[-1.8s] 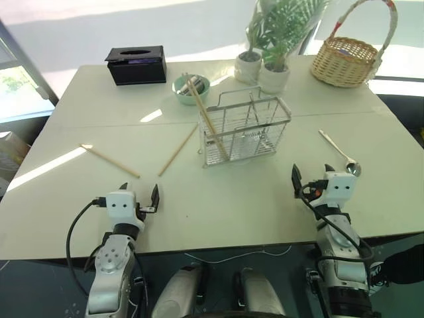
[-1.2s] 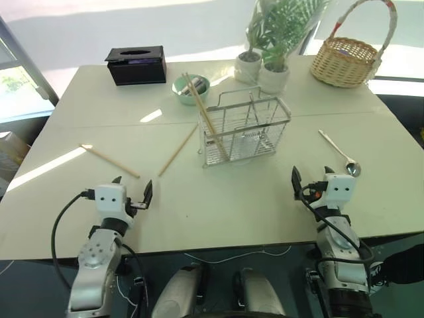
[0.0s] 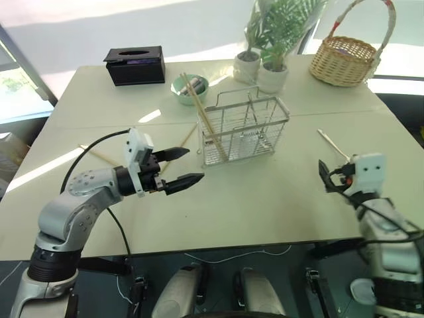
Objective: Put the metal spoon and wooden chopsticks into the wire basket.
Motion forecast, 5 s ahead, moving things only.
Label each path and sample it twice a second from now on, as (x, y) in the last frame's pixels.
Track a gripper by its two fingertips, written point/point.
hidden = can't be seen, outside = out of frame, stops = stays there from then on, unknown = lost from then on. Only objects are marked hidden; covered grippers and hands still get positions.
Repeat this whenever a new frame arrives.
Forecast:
metal spoon: (340, 153) (340, 153) (340, 153) (340, 153) (340, 153) (340, 153) (340, 153) (331, 142) (324, 127) (317, 111) (286, 66)
left gripper: (189, 150)/(204, 175) (189, 141)/(204, 167) (182, 143)/(201, 167) (175, 142)/(197, 164) (173, 138)/(196, 158) (170, 138)/(195, 158) (169, 139)/(194, 157) (168, 138)/(193, 156) (167, 136)/(192, 155) (166, 134)/(191, 154) (166, 137)/(189, 157)
right gripper: (319, 160)/(348, 161) (345, 160)/(371, 150) (335, 164)/(360, 149) (330, 154)/(353, 144) (321, 150)/(343, 143) (311, 152)/(332, 147) (320, 153)/(344, 147) (319, 144)/(338, 139) (318, 128)/(330, 124) (317, 112)/(321, 109) (284, 74)/(289, 71)

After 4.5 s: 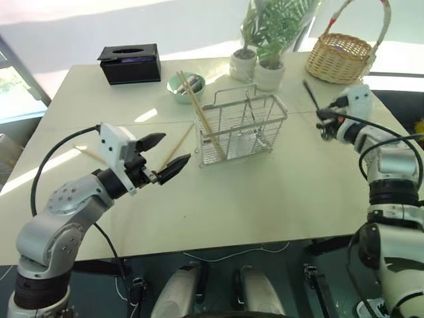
metal spoon: (317, 111) (286, 66) (268, 67) (264, 104) (268, 110) stops
left gripper: (166, 134)/(191, 154) (166, 137)/(189, 157) (165, 138)/(188, 158) (163, 138)/(186, 158) (152, 139)/(178, 156) (135, 129)/(161, 143) (133, 134)/(160, 142) (144, 142)/(171, 151) (157, 140)/(182, 150) (154, 144)/(173, 155) (159, 148)/(170, 154)
right gripper: (317, 112)/(321, 109) (284, 74)/(289, 71) (264, 68)/(275, 65) (255, 78)/(279, 73) (263, 77)/(293, 68) (250, 133)/(271, 117) (246, 164)/(264, 138) (272, 168)/(289, 138) (276, 164)/(294, 136) (275, 160)/(293, 132) (276, 158)/(295, 131)

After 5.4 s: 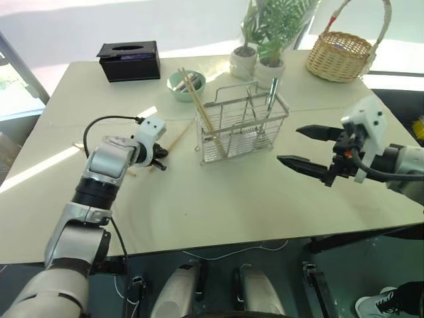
wooden chopstick: (172, 146) (161, 65) (200, 39) (224, 53) (230, 74) (231, 92) (232, 110) (233, 114) stops
wooden chopstick: (109, 160) (109, 160) (109, 160) (109, 160) (109, 160) (109, 160) (109, 160) (109, 160) (109, 160) (108, 159) (90, 92)
left gripper: (164, 151)/(168, 154) (158, 77)/(162, 80) (198, 45)/(203, 48) (220, 74)/(223, 77) (196, 102)/(204, 102) (152, 120)/(166, 115) (107, 138)/(128, 128) (102, 154)/(124, 142) (105, 160)/(121, 151) (107, 160)/(112, 157) (91, 102)/(95, 100)
right gripper: (277, 157)/(296, 130) (284, 142)/(304, 117) (289, 137)/(310, 113) (289, 135)/(311, 113) (284, 142)/(304, 118) (276, 153)/(291, 126) (269, 165)/(278, 135) (273, 164)/(282, 134) (274, 161)/(285, 132) (272, 154)/(286, 127) (275, 150)/(290, 125)

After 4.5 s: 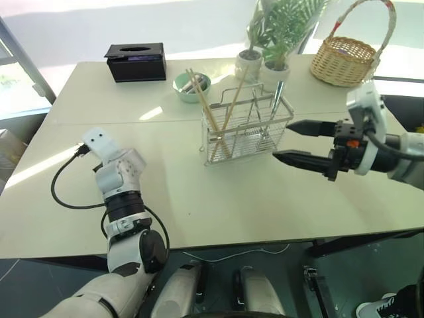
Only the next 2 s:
wooden chopstick: (108, 159) (90, 92) (157, 52) (218, 49) (230, 55)
left gripper: (107, 160)/(112, 157) (91, 102)/(95, 100) (157, 58)/(162, 58) (216, 55)/(220, 57) (228, 64)/(232, 66)
right gripper: (272, 154)/(286, 127) (275, 150)/(290, 125) (281, 144)/(298, 120) (289, 140)/(310, 119) (291, 138)/(314, 119)

